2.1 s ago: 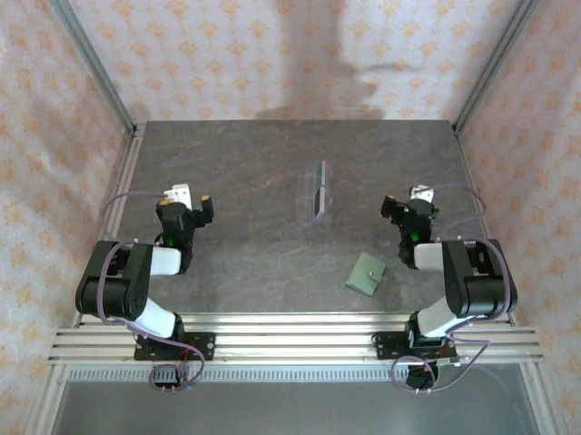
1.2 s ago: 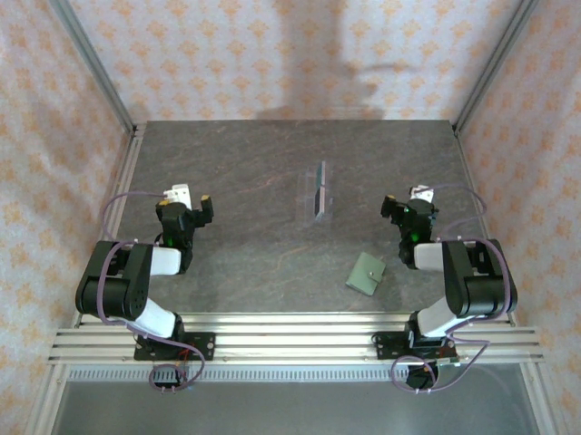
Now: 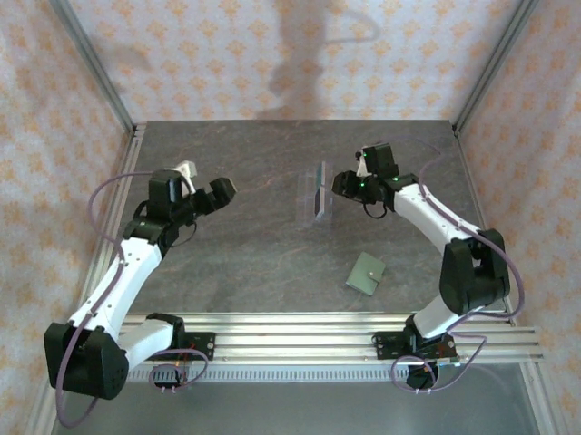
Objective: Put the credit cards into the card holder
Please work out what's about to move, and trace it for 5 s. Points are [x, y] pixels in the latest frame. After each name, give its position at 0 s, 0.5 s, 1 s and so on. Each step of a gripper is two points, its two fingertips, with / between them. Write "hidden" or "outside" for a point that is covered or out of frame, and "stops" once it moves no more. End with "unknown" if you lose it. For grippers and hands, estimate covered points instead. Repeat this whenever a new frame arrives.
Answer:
clear acrylic card stand: [314, 195] [312, 194] [310, 194] [281, 195] [287, 188] [301, 176] stops
green card holder wallet: [366, 274] [366, 274] [366, 274] [366, 274] [366, 274] [366, 274] [366, 274] [366, 274] [366, 274] [363, 273] [307, 248]
black credit card: [319, 202] [318, 201] [317, 200] [294, 198] [300, 188] [314, 177] stops
teal credit card: [320, 175] [319, 174] [317, 174] [284, 172] [275, 169] [295, 155] [302, 152] stops
robot's left gripper: [206, 198]/[230, 186] [225, 213]/[250, 203] [226, 215]/[251, 205] [219, 215]/[246, 206] [217, 217]/[245, 208] [221, 224]/[248, 213] [226, 224]/[252, 214] [245, 225]/[271, 219] [270, 234]/[295, 232] [270, 234]/[295, 231] [264, 238]/[290, 235]
robot's right gripper: [336, 187]/[348, 190] [329, 198]/[336, 201] [329, 200]/[330, 200] [308, 194]/[308, 194] [309, 178]/[309, 178] [330, 165]/[330, 165] [324, 170]/[332, 169] [355, 198]/[368, 199] [376, 266]/[391, 274] [364, 269]/[377, 276] [315, 243]/[321, 246]

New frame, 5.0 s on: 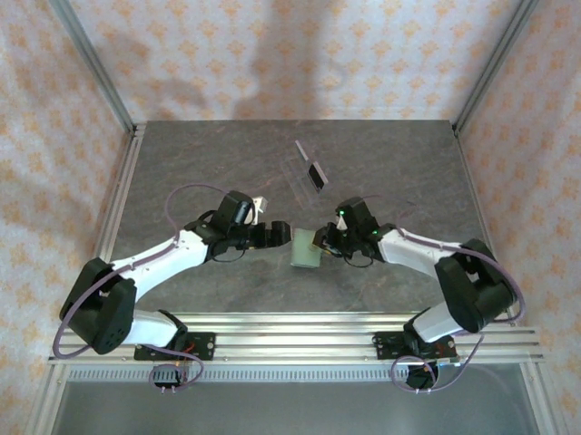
green card holder wallet: [307, 248] [293, 250] stops
robot's left gripper: [264, 239]/[289, 235] [269, 250]/[284, 246] [275, 257]/[285, 254] [281, 255]/[282, 255] [285, 252]/[285, 252] [288, 248]/[288, 247] [287, 246]/[287, 246] [284, 252]/[284, 252] [287, 249]/[288, 249] [287, 249]/[288, 249] [284, 252]/[284, 252]
robot's right gripper: [315, 243]/[320, 246] [304, 242]/[306, 243] [304, 247]/[306, 248] [301, 247]/[307, 249] [299, 249]/[308, 249] [299, 245]/[307, 244] [304, 243]/[304, 243] [321, 253]/[323, 253] [297, 248]/[308, 248] [304, 243]/[304, 243] [328, 243]/[328, 243]

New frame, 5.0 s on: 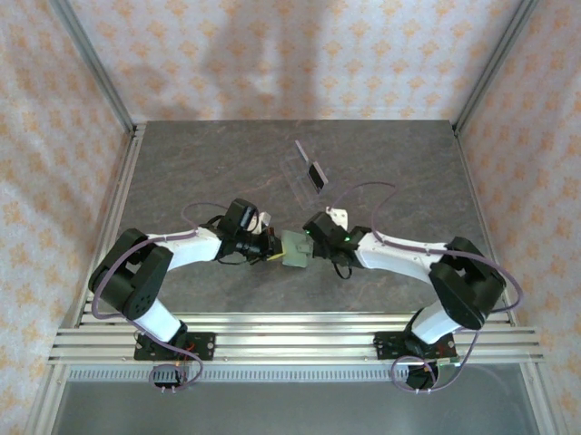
green card holder wallet: [295, 249] [295, 249] [296, 251] [296, 252] [296, 248] [308, 248] [320, 247] [301, 243] [294, 242] [290, 240] [286, 239]
robot's right gripper: [328, 243]/[328, 243] [299, 245]/[317, 244] [296, 249]/[311, 247] [299, 253]/[314, 251] [303, 247]/[303, 247] [312, 246]/[312, 246] [325, 247]/[325, 247] [308, 244]/[308, 244] [299, 240]/[299, 240] [317, 237]/[317, 237] [296, 242]/[306, 242]

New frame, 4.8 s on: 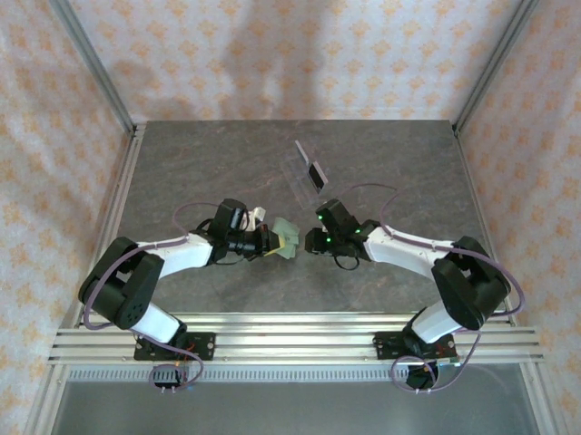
green card holder wallet: [285, 238] [288, 241] [288, 239] [286, 241] [280, 238] [278, 236] [285, 239] [282, 245] [275, 246] [271, 231] [274, 232]
robot's left gripper: [282, 246]/[283, 245] [285, 249]/[286, 248] [286, 247]/[287, 246] [285, 248]/[285, 248] [276, 245]/[277, 245] [275, 243]/[276, 243] [283, 248]/[283, 248] [280, 252]/[280, 252] [271, 254]/[272, 254] [269, 235]/[270, 235] [272, 240]/[272, 240]
robot's right gripper: [309, 244]/[318, 245] [289, 238]/[298, 239] [291, 240]/[301, 242] [293, 242]/[293, 242] [309, 246]/[309, 246] [296, 241]/[307, 246] [286, 237]/[295, 243] [288, 245]/[288, 245] [285, 249]/[285, 249] [301, 268]/[301, 268] [296, 246]/[313, 253]

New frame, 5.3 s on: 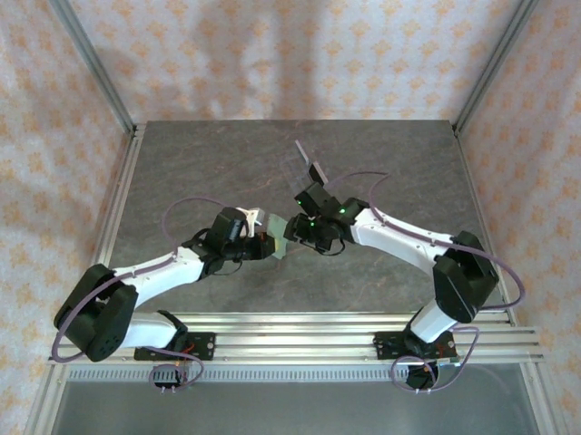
green card holder wallet: [277, 236] [285, 239] [293, 243] [296, 244] [294, 241] [292, 240] [294, 239] [297, 239] stops
robot's left gripper: [275, 245]/[276, 245] [286, 243]/[286, 243] [286, 245]/[293, 243] [281, 246]/[294, 242] [279, 245]/[294, 243] [281, 245]/[291, 244] [263, 249]/[276, 248] [253, 247]/[269, 246] stops
robot's right gripper: [290, 237]/[306, 243] [305, 239]/[308, 240] [316, 243]/[316, 243] [317, 245]/[317, 245] [309, 240]/[309, 240] [307, 238]/[307, 238] [323, 238]/[323, 238] [330, 240]/[336, 240] [320, 218]/[343, 217] [313, 193]/[345, 184] [317, 172]/[340, 163]

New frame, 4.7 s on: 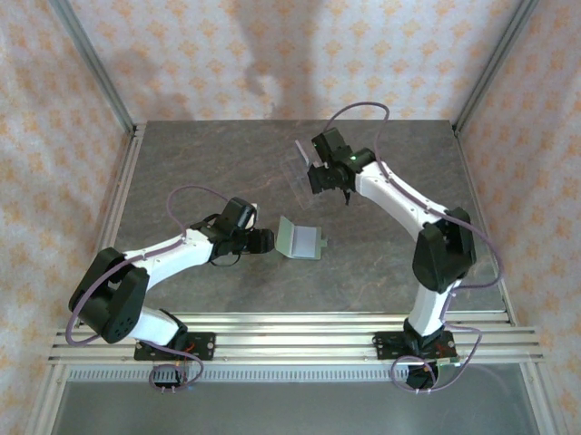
robot's left gripper: [254, 243]/[271, 242] [254, 245]/[270, 244] [241, 245]/[261, 242] [240, 242]/[260, 240] [235, 246]/[255, 243] [232, 245]/[253, 242] [231, 246]/[252, 243] [231, 246]/[252, 244] [233, 246]/[253, 244] [243, 241]/[262, 240] [274, 215]/[285, 211]
robot's right gripper: [320, 182]/[350, 173] [316, 175]/[337, 165] [318, 175]/[335, 164] [320, 172]/[332, 162] [325, 169]/[327, 167] [322, 171]/[322, 171] [320, 174]/[320, 174] [321, 179]/[323, 178] [320, 179]/[320, 179] [322, 172]/[322, 172] [333, 190]/[333, 190]

